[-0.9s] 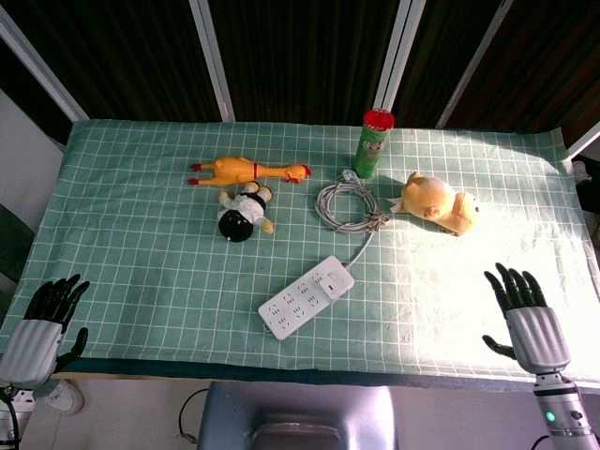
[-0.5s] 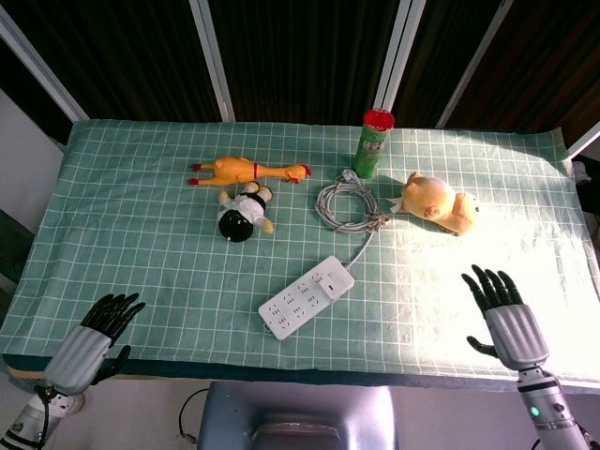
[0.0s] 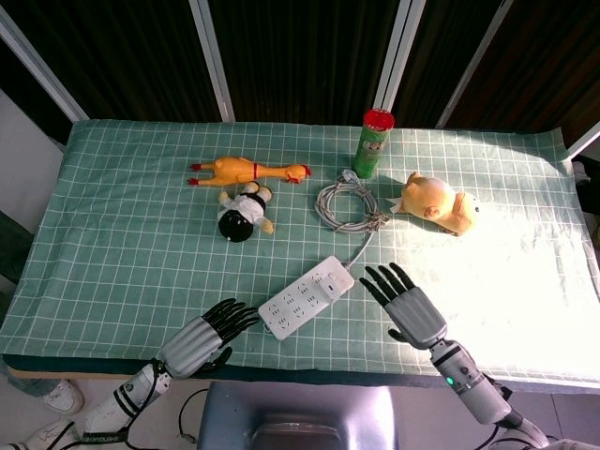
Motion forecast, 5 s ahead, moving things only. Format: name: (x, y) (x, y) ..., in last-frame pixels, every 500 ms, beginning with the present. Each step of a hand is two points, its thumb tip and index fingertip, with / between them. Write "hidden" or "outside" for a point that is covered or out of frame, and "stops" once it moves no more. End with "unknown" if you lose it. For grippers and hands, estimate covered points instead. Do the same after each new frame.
white charger plug: (329, 286) (329, 286) (329, 286) (329, 286) (329, 286) (327, 286) (325, 286) (325, 286) (330, 286) (346, 283) hidden
left robot hand: (230, 349)/(259, 319) (266, 342)/(295, 316) (279, 346)/(309, 323) (280, 343)/(309, 321) (280, 343)/(309, 321) (279, 344)/(307, 322) (278, 344)/(306, 323) (277, 344)/(306, 323) (278, 344)/(306, 322) (278, 343)/(307, 321) (274, 338)/(303, 315)
right robot hand: (389, 331)/(360, 279) (370, 319)/(341, 268) (362, 318)/(332, 268) (356, 319)/(326, 269) (349, 312)/(318, 268) (341, 304)/(316, 273) (336, 300)/(314, 276) (333, 298)/(313, 277) (337, 298)/(316, 275) (351, 296)/(332, 269) (387, 293)/(371, 267)

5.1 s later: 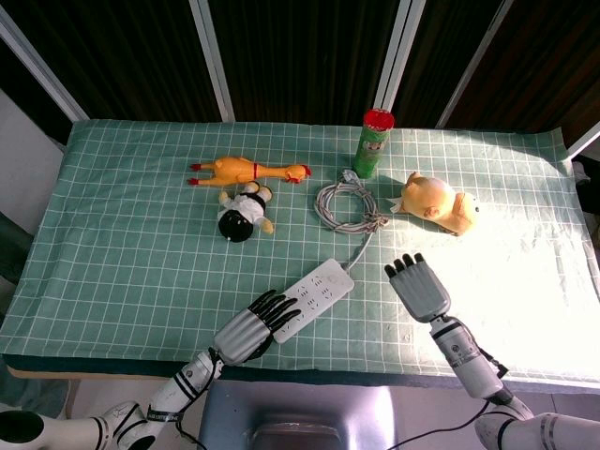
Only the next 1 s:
left robot hand: (272, 337)/(301, 312) (250, 329)/(277, 303) (186, 316)/(207, 283)
right robot hand: (401, 292)/(385, 267) (413, 310)/(394, 275) (444, 313)/(420, 257)

